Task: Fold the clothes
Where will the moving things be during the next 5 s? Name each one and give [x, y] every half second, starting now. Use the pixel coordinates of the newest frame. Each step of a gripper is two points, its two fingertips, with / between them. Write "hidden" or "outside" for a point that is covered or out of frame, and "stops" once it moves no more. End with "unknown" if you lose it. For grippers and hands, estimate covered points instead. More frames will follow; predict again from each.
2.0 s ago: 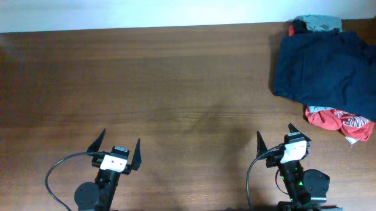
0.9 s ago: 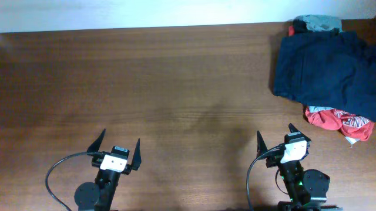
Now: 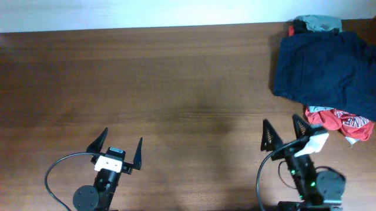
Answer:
navy blue shorts: [328, 72] [328, 72] [328, 72] [328, 72] [328, 71] [327, 68] [321, 65] [297, 62] [250, 76] [220, 87] [219, 87]
robot's left gripper: [109, 128]/[141, 137] [110, 107]/[142, 120] [138, 70]/[159, 82] [145, 76]/[163, 85] [145, 76]/[166, 84] [145, 77]/[165, 83] [147, 77]/[162, 82] [156, 75]/[171, 80] [150, 77]/[168, 87] [148, 69]/[168, 81] [162, 74]/[181, 87]
robot's right gripper: [266, 118]/[294, 113] [259, 77]/[283, 77] [273, 70]/[297, 78] [310, 84]/[327, 103] [322, 91]/[335, 112] [324, 99]/[326, 102] [325, 59]/[325, 60] [273, 19]/[273, 19] [221, 27]/[222, 27] [187, 43]/[187, 43] [187, 43]/[187, 43]

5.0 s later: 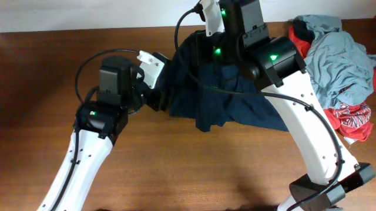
navy blue shorts: [219, 87] [217, 87] [214, 90] [211, 92] [211, 90] [211, 90] [210, 87] [198, 81] [196, 95] [209, 124] [203, 117]
robot's left gripper: [162, 74]/[181, 87] [167, 76]/[168, 76] [166, 65]/[167, 65] [161, 58]/[162, 58] [155, 56]/[156, 56] [155, 56]/[155, 56] [152, 55]/[152, 55] [125, 44]/[126, 45] [109, 62]/[110, 62] [115, 94]/[116, 94] [135, 69]/[135, 69]
robot's right gripper: [187, 43]/[187, 43] [187, 46]/[187, 46] [199, 71]/[205, 69] [196, 100]/[212, 94] [203, 116]/[217, 109] [210, 113]/[223, 105] [216, 111]/[216, 111] [244, 61]/[244, 61] [288, 57]/[288, 57] [322, 93]/[322, 93] [265, 58]/[266, 58]

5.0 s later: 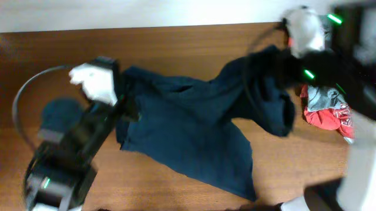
navy blue shorts: [203, 117] [200, 110] [199, 105] [197, 105] [196, 109] [195, 110] [200, 115] [203, 122] [203, 136] [197, 147] [198, 148]
robot's left gripper: [135, 69]/[135, 69] [150, 56]/[151, 56] [147, 54]/[148, 54] [141, 55]/[141, 55] [145, 67]/[145, 67] [141, 61]/[142, 61] [142, 83]/[142, 83] [141, 94]/[142, 94] [141, 108]/[141, 108] [140, 121]/[140, 121] [147, 138]/[148, 138]
robot's right gripper: [265, 58]/[266, 58] [235, 34]/[236, 34] [235, 37]/[235, 37] [231, 42]/[232, 42] [238, 54]/[238, 54] [244, 58]/[244, 58] [252, 61]/[253, 61] [254, 76]/[255, 76] [259, 105]/[259, 105] [252, 131]/[252, 131] [255, 136]/[255, 136]

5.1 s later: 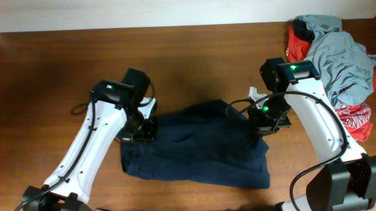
navy blue shorts: [199, 148] [199, 151] [198, 152] [197, 152] [197, 152] [197, 149] [193, 127] [189, 105] [189, 104] [194, 103] [207, 100]
robot's left gripper: [148, 143]/[149, 143] [141, 159]/[155, 159] [151, 134]/[163, 134] [156, 130]/[165, 131] [164, 150]/[164, 150] [166, 150]/[166, 150] [173, 107]/[173, 107] [154, 79]/[154, 79] [148, 75]/[148, 75] [147, 79]/[147, 79] [148, 79]/[148, 79]
robot's right gripper: [255, 136]/[256, 136] [255, 138]/[258, 137] [253, 133]/[258, 133] [258, 128]/[266, 127] [250, 125]/[259, 124] [248, 122]/[258, 120] [246, 117]/[258, 115] [234, 113]/[249, 110] [229, 126]/[244, 122] [240, 124]/[240, 124] [267, 109]/[267, 109]

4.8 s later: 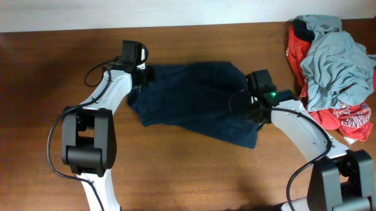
navy blue shorts: [200, 101] [220, 98] [230, 101] [231, 101] [232, 101] [233, 101] [233, 101] [227, 99] [219, 95] [212, 92] [210, 92]
robot's left gripper: [147, 79]/[147, 79] [148, 80]/[148, 80] [150, 94]/[150, 94] [168, 102]/[168, 102] [176, 116]/[181, 117] [167, 123]/[182, 123] [179, 118]/[187, 117] [184, 107]/[184, 107] [167, 73]/[167, 73] [156, 82]/[156, 82] [151, 80]/[151, 80]
robot's right gripper: [260, 114]/[260, 114] [287, 98]/[288, 98] [298, 104]/[298, 104] [287, 105]/[287, 105] [285, 106]/[286, 106] [289, 108]/[289, 108] [288, 108]/[288, 108] [287, 108]/[288, 109] [279, 111]/[279, 111] [272, 112]/[272, 112] [267, 120]/[267, 120]

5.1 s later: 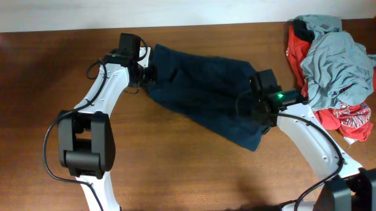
navy blue shorts: [210, 93] [211, 91] [194, 96] [184, 95] [177, 94] [178, 95] [180, 95] [192, 100] [203, 101] [204, 98] [199, 97]
robot's left gripper: [152, 80]/[152, 80] [155, 80]/[155, 80] [132, 81]/[132, 81] [108, 84]/[131, 80] [101, 66]/[128, 62] [106, 63]/[133, 62] [108, 63]/[133, 63] [132, 64]/[150, 66] [152, 93]/[155, 93] [162, 101]/[163, 101] [163, 101]/[164, 101]
robot's right gripper: [270, 116]/[270, 116] [277, 109]/[277, 109] [251, 137]/[263, 137] [232, 133]/[247, 132] [223, 123]/[241, 129] [216, 123]/[231, 131] [218, 122]/[221, 124] [246, 123]/[247, 123] [260, 110]/[260, 110] [229, 96]/[229, 96] [194, 98]/[194, 98]

